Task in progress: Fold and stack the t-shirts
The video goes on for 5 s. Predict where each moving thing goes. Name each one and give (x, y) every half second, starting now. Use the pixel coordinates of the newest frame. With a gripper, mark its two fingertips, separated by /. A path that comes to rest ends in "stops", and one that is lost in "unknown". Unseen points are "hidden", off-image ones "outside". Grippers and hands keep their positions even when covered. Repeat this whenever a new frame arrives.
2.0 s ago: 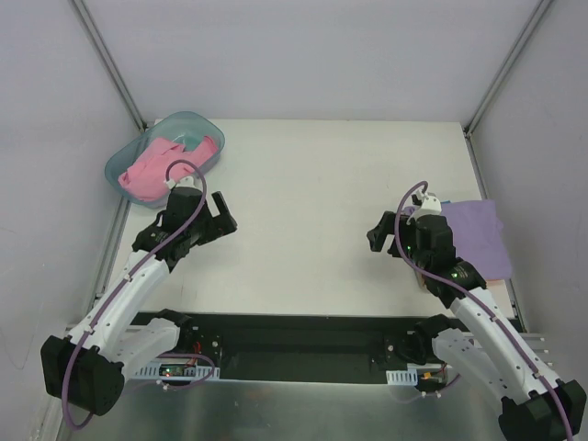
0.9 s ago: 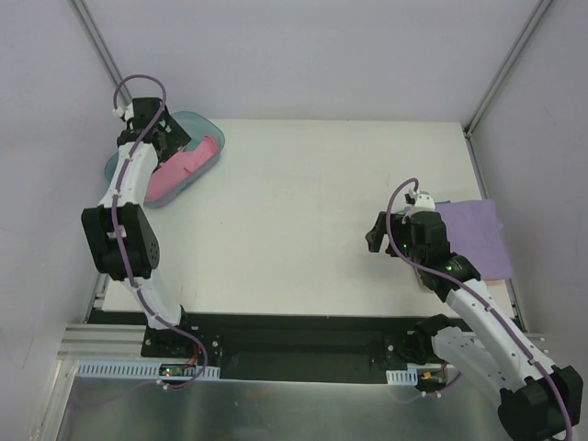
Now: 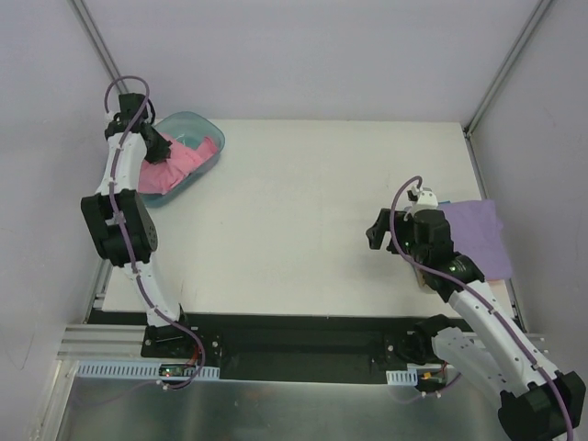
pink t-shirt: (170, 164) (242, 124) (311, 190) (312, 211) (311, 213) (311, 213) (311, 213) (311, 213) (311, 211) (310, 209) (310, 225)
robot's left gripper: (168, 156)/(169, 155) (224, 102)/(225, 101) (308, 139)/(309, 139) (275, 198)/(302, 191) (267, 239)/(293, 235) (288, 252)/(301, 252) (293, 249)/(293, 249) (278, 243)/(278, 243) (270, 241)/(271, 241) (246, 201)/(246, 200) (170, 165)/(170, 165)
robot's right gripper: (368, 231)/(398, 233) (370, 231)/(400, 232) (380, 228)/(410, 231) (372, 237)/(402, 239) (340, 258)/(367, 259) (344, 252)/(372, 254) (336, 256)/(363, 257) (310, 271)/(329, 267) (322, 265)/(322, 265) (370, 210)/(370, 210) (467, 162)/(467, 162)

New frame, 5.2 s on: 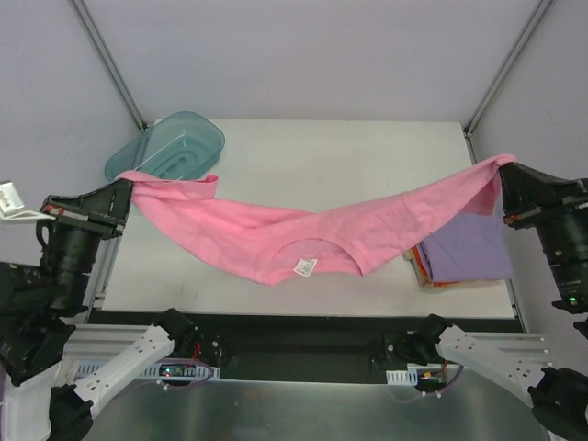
pink t-shirt: (310, 232) (306, 199) (308, 143) (305, 171) (300, 217) (300, 217) (302, 220) (305, 232) (306, 235) (299, 246) (289, 257)
robot's left gripper: (131, 173)/(131, 172) (164, 106)/(165, 106) (185, 21)/(185, 21) (163, 193)/(168, 190) (162, 253)/(187, 226) (233, 251)/(259, 233) (240, 246)/(265, 229) (262, 224)/(289, 214) (259, 254)/(288, 246) (249, 258)/(277, 247) (231, 242)/(256, 225)
robot's right gripper: (501, 158)/(501, 158) (443, 106)/(443, 106) (446, 34)/(446, 34) (409, 209)/(414, 208) (384, 259)/(417, 262) (349, 250)/(378, 251) (311, 280)/(337, 275) (273, 298)/(292, 284) (324, 219)/(351, 217) (331, 233)/(357, 235) (291, 299)/(315, 291)

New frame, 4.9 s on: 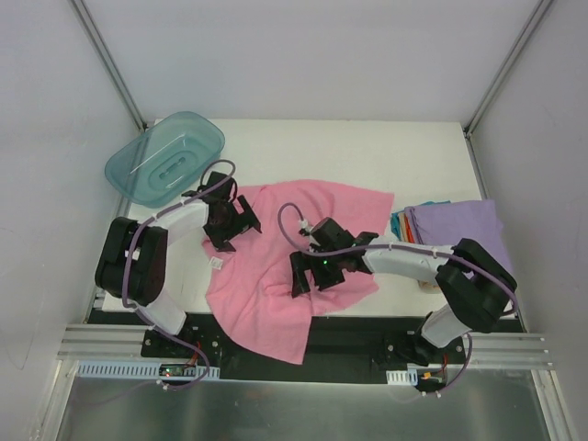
pink t-shirt: (291, 257) (283, 258) (283, 258) (283, 258) (282, 255) (281, 248) (278, 242) (279, 244) (281, 252) (281, 266) (281, 266)
robot's left gripper: (234, 247)/(259, 231) (229, 213)/(254, 196) (237, 198)/(255, 189) (246, 195)/(250, 193) (248, 189)/(249, 188) (259, 148)/(284, 138) (247, 167)/(276, 158) (246, 198)/(273, 190) (228, 233)/(255, 221) (221, 227)/(249, 213) (238, 204)/(257, 195)
robot's right gripper: (293, 294)/(318, 288) (317, 244)/(344, 242) (338, 245)/(366, 247) (337, 249)/(365, 251) (337, 250)/(365, 252) (338, 249)/(365, 252) (342, 245)/(370, 248) (331, 226)/(358, 227) (339, 242)/(367, 243) (347, 249)/(376, 251) (347, 246)/(376, 248)

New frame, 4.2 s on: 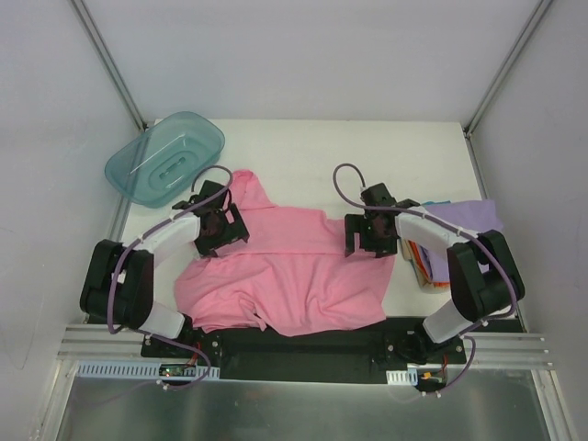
pink t-shirt: (281, 266) (281, 266) (281, 266) (281, 265) (280, 255) (280, 255) (280, 255) (289, 243) (291, 229) (292, 216) (292, 212)
robot's left gripper: (217, 253)/(245, 239) (234, 202)/(255, 192) (243, 206)/(253, 202) (254, 183)/(254, 182) (276, 163)/(302, 160) (247, 178)/(276, 174) (234, 212)/(261, 203) (240, 195)/(265, 183) (245, 183)/(267, 167) (245, 172)/(265, 154) (245, 168)/(268, 152)
robot's right gripper: (347, 254)/(376, 255) (346, 246)/(374, 247) (349, 247)/(377, 248) (350, 246)/(379, 248) (350, 246)/(379, 248) (352, 238)/(381, 240) (351, 226)/(379, 230) (356, 194)/(382, 199) (373, 172)/(393, 186) (372, 151)/(388, 166) (382, 151)/(405, 163)

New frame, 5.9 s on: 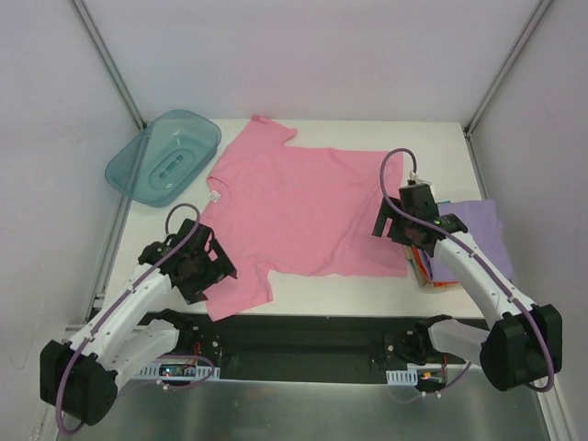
robot's left gripper: (207, 296)/(235, 276) (207, 323)/(219, 311) (211, 321)/(218, 314) (217, 316)/(217, 315) (218, 302)/(219, 302) (222, 285)/(223, 284) (214, 290)/(228, 283) (220, 288)/(220, 288) (206, 291)/(207, 290) (204, 294)/(205, 293) (203, 297)/(203, 296)
robot's right gripper: (376, 231)/(407, 239) (375, 233)/(405, 241) (374, 236)/(404, 243) (374, 236)/(404, 243) (373, 235)/(403, 243) (373, 237)/(404, 244) (373, 240)/(403, 247) (373, 241)/(404, 247) (378, 265)/(409, 275) (396, 271)/(413, 281) (395, 271)/(404, 277)

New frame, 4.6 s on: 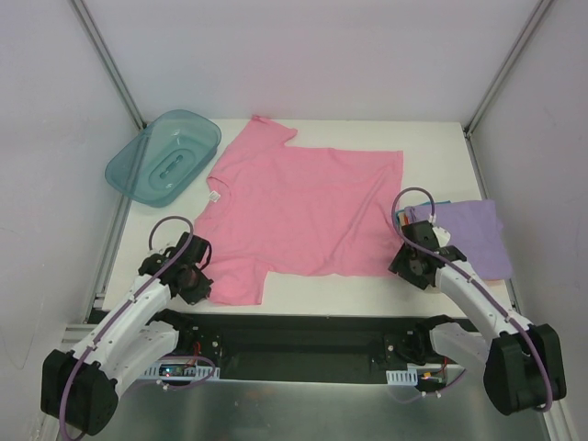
pink t-shirt: (293, 212) (292, 213) (291, 219) (292, 222) (295, 215) (299, 205) (300, 200) (300, 198) (300, 198) (300, 198) (295, 206)
robot's left gripper: (204, 295)/(204, 295) (202, 298)/(202, 297) (198, 298)/(199, 298) (208, 293)/(209, 292) (220, 261)/(221, 260) (224, 213)/(225, 213) (226, 192)/(226, 192) (229, 185)/(234, 180) (216, 205)/(242, 186) (218, 222)/(242, 204) (210, 237)/(231, 215)
robot's right gripper: (395, 271)/(411, 280) (397, 273)/(401, 275) (400, 285)/(400, 285) (402, 293)/(402, 293) (401, 268)/(401, 268) (403, 242)/(403, 242) (404, 226)/(404, 226) (404, 222)/(408, 224) (370, 216)/(400, 222) (354, 235)/(383, 241) (348, 241)/(376, 246)

